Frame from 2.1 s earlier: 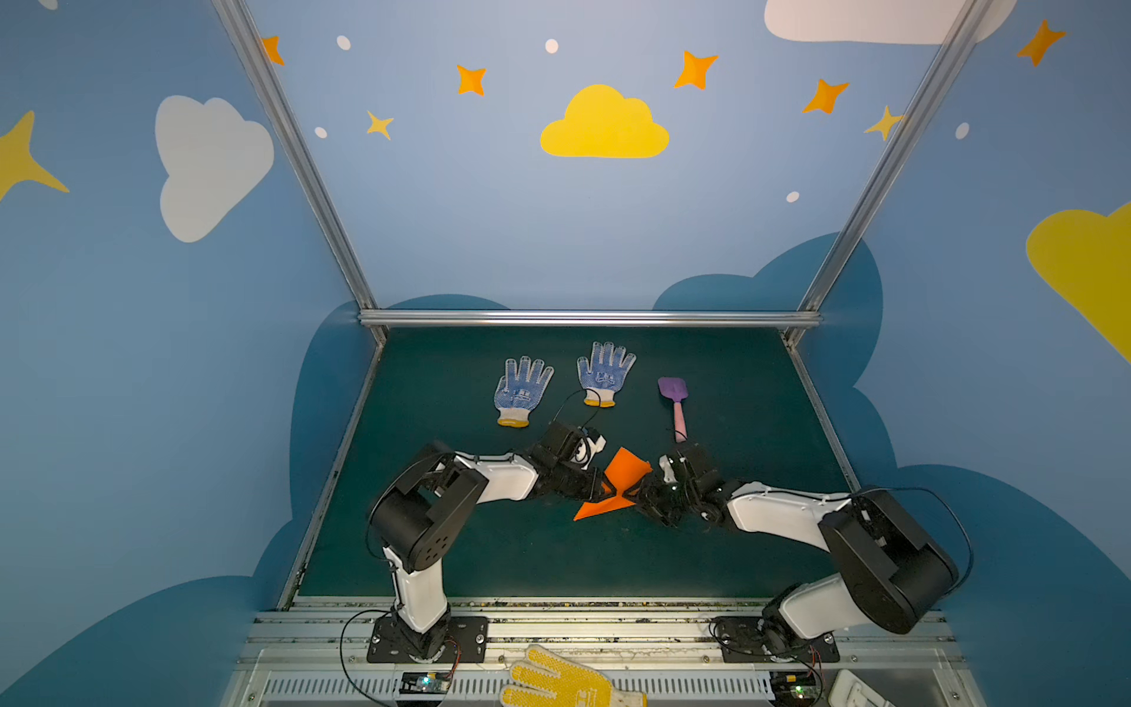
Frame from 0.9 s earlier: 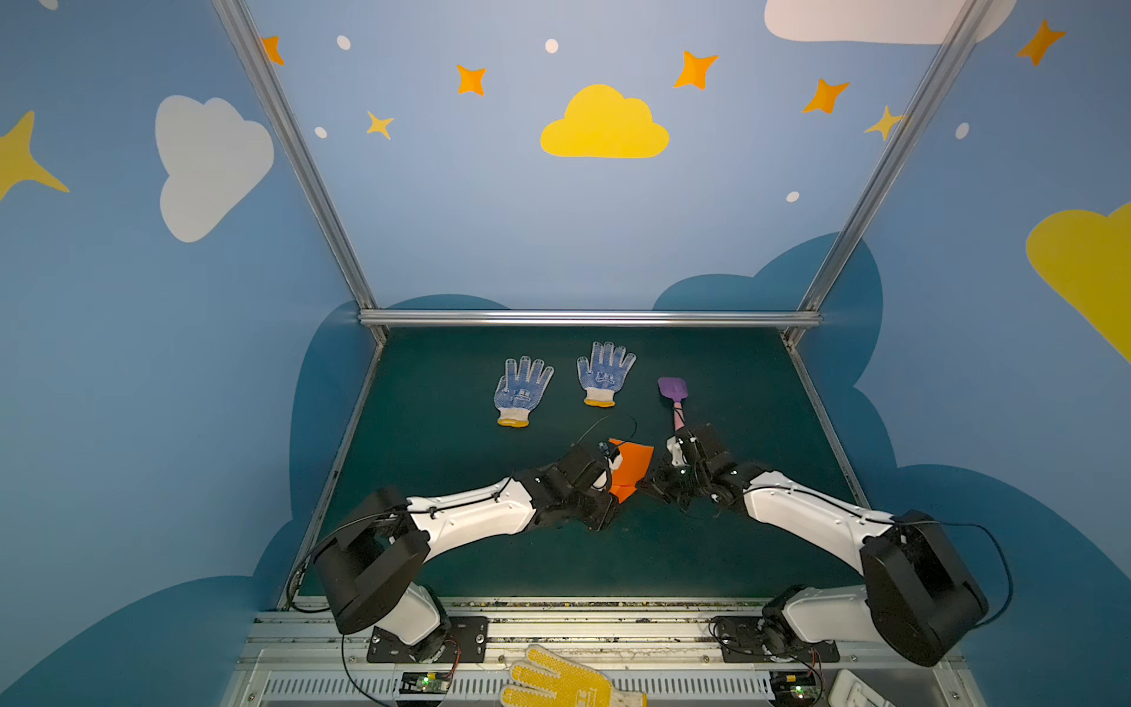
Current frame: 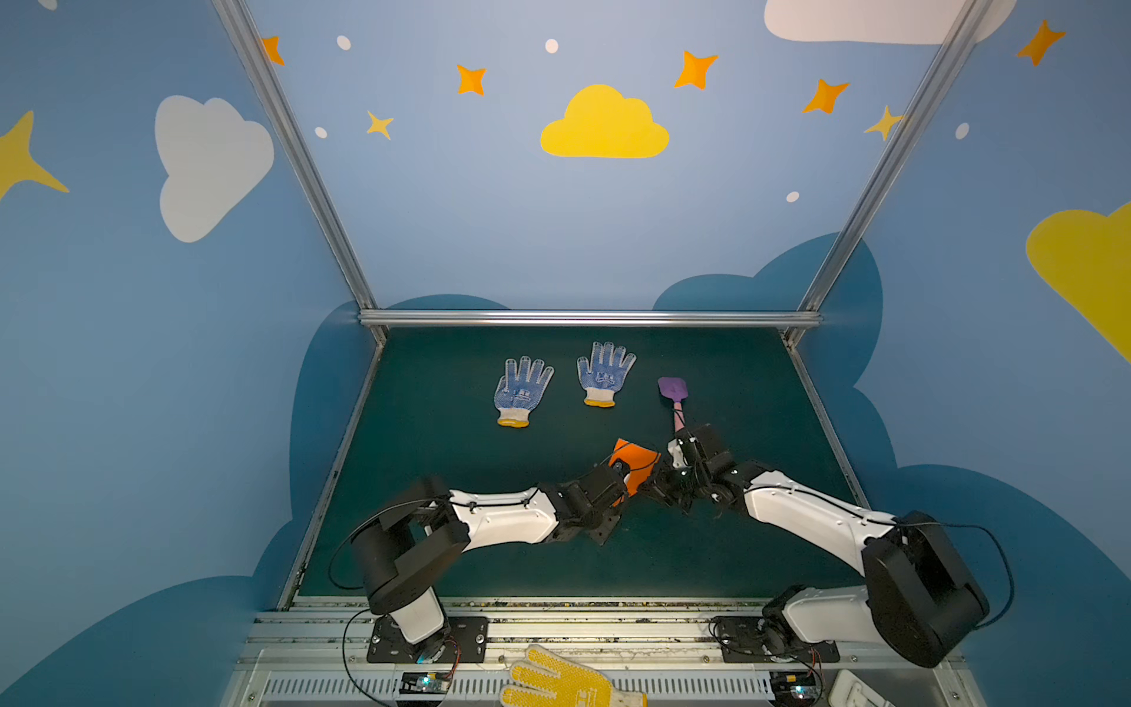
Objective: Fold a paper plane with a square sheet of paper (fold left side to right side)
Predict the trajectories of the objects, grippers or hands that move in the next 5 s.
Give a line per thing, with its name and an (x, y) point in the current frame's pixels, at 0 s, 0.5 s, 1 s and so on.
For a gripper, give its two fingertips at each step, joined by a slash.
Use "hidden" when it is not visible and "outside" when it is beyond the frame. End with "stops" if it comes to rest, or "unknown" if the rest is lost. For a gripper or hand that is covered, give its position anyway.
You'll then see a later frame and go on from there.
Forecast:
robot's left gripper: (600, 507)/(614, 520) (602, 506)/(613, 518) (605, 487)/(620, 498) (622, 490)/(631, 496) (608, 486)/(616, 490) (604, 480)/(612, 483) (604, 481)/(612, 484) (602, 481)/(619, 492) (609, 500)/(625, 515) stops
robot's right gripper: (639, 487)/(639, 487) (639, 487)/(639, 487) (648, 496)/(648, 497) (649, 503)/(653, 507) (642, 497)/(651, 506) (630, 485)/(641, 498) (632, 486)/(632, 486) (636, 474)/(636, 474) (638, 480)/(639, 480) stops

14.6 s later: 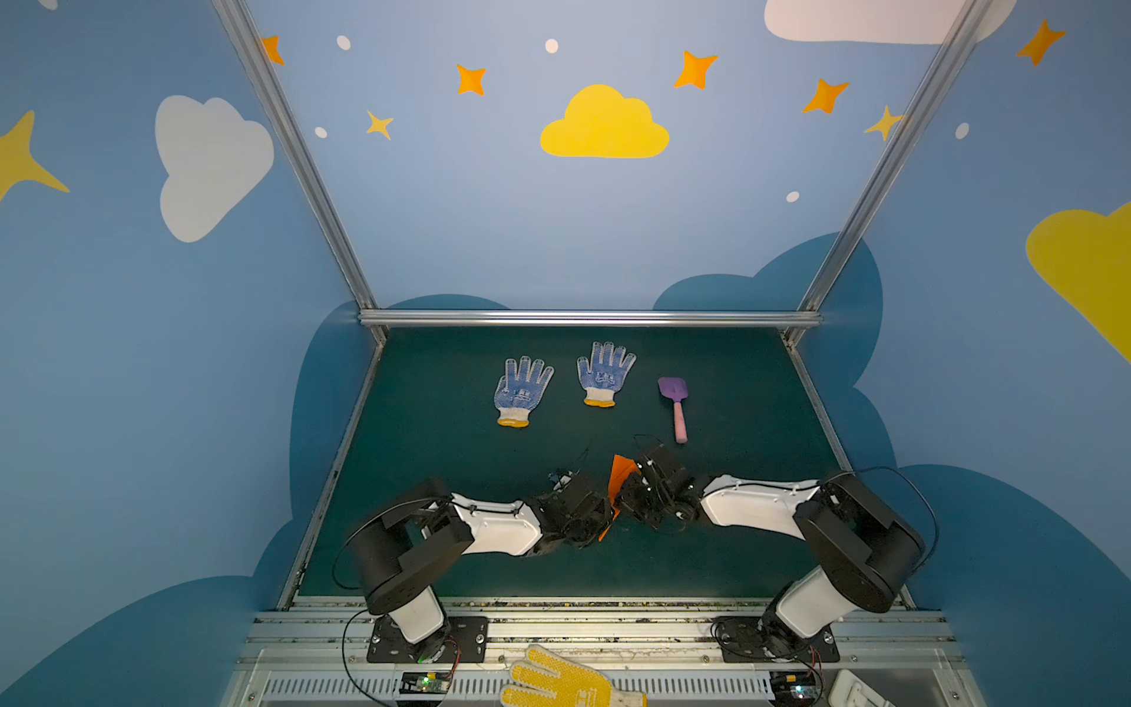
robot's left gripper: (613, 514)/(613, 514) (610, 518)/(610, 518) (601, 529)/(601, 529) (619, 517)/(619, 516) (617, 518)/(617, 518) (614, 519)/(614, 519) (612, 520)/(612, 520) (610, 525)/(610, 525) (587, 548)/(587, 548) (608, 522)/(608, 522) (616, 522)/(616, 522)

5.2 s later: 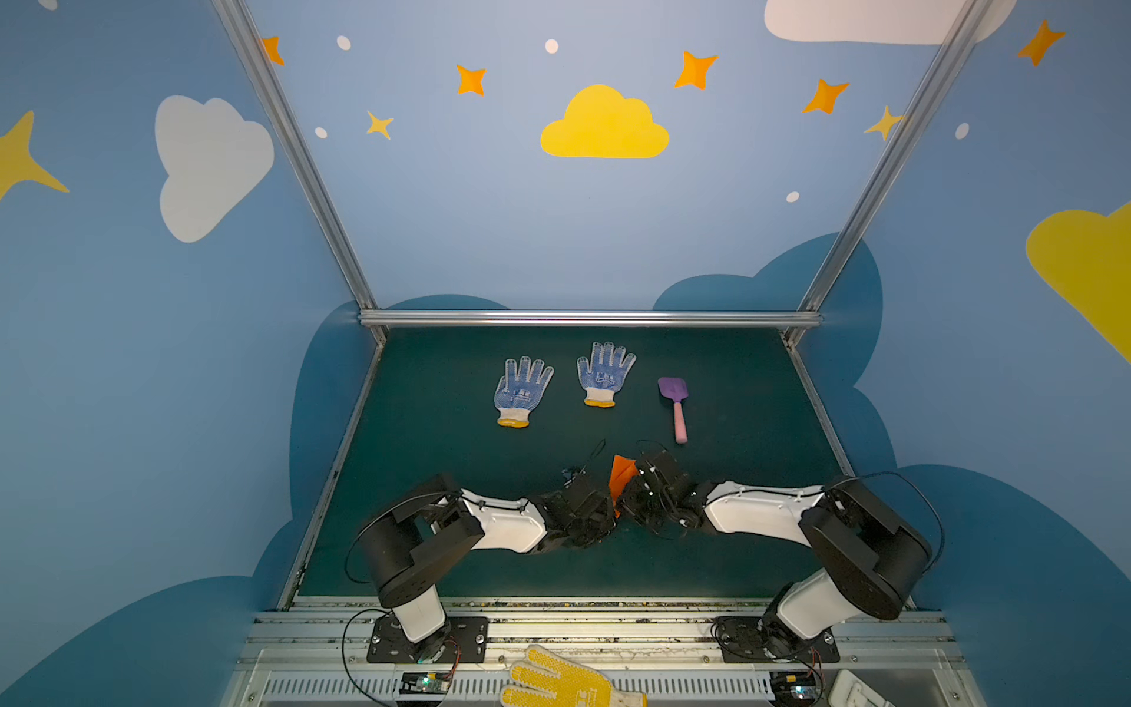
robot's right gripper: (619, 507)/(619, 507) (621, 503)/(621, 503) (634, 486)/(635, 486) (662, 462)/(662, 462) (670, 464)/(670, 464) (634, 479)/(634, 479) (641, 479)/(641, 479) (650, 469)/(650, 469) stops

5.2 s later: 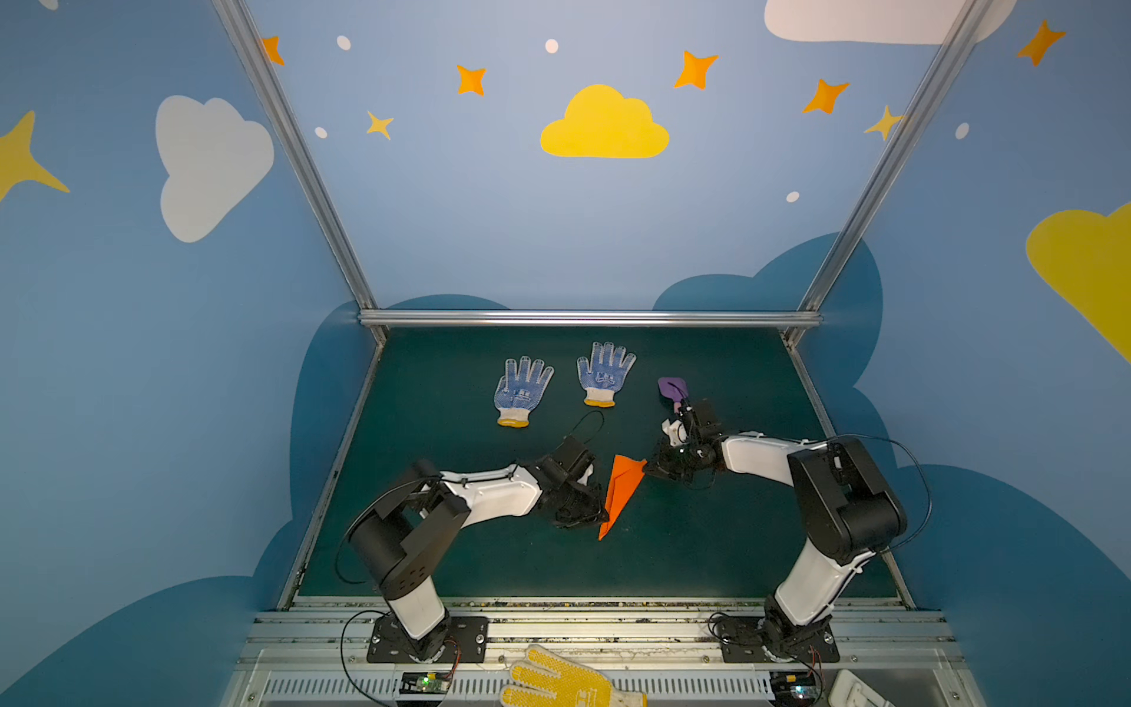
orange paper sheet: (620, 488) (622, 486) (622, 486) (622, 486) (622, 486) (616, 486) (598, 481) (576, 474) stops
robot's left gripper: (604, 521)/(609, 519) (615, 506)/(619, 505) (604, 497)/(612, 495) (597, 501)/(618, 496) (609, 484)/(627, 480) (623, 494)/(628, 493) (598, 459)/(598, 459) (574, 470)/(574, 470) (558, 478)/(579, 485) (559, 472)/(584, 480) (539, 406)/(586, 416)
robot's right gripper: (645, 469)/(645, 469) (644, 464)/(644, 464) (646, 453)/(646, 454) (649, 468)/(660, 474) (652, 487)/(664, 494) (659, 486)/(670, 493) (659, 496)/(670, 502) (653, 512)/(665, 518) (653, 512)/(665, 518) (653, 511)/(666, 518) (668, 458)/(704, 471)

